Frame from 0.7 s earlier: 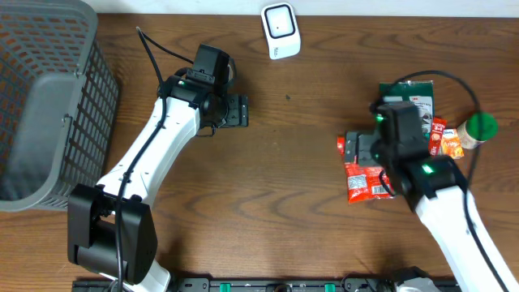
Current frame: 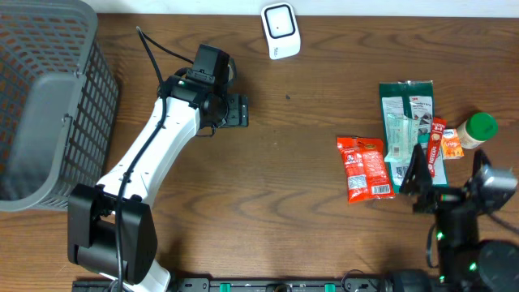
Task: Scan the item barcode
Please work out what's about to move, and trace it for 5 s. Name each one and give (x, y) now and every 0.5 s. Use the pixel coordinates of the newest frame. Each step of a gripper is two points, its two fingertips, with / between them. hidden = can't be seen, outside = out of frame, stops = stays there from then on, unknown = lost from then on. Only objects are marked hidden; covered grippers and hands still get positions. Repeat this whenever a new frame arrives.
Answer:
robot's left gripper: (213, 117)/(244, 115) (213, 117)/(244, 115) (213, 117)/(244, 115) (213, 117)/(244, 115) (213, 117)/(244, 115) (213, 117)/(244, 115) (207, 104)/(241, 103) (100, 113)/(148, 108) (42, 244)/(92, 233) (63, 245)/(108, 235) (69, 168)/(113, 165)
robot's right gripper: (416, 147)/(470, 152) (410, 154)/(462, 155) (385, 159)/(430, 161) (366, 168)/(409, 164) stops

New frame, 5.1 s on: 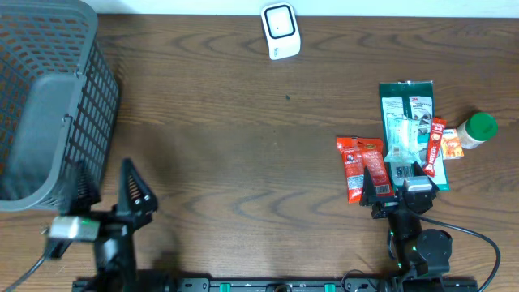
robot's left gripper: (84, 160)/(125, 157) (120, 156)/(154, 152) (134, 165)/(167, 160) (142, 166)/(177, 166) stops

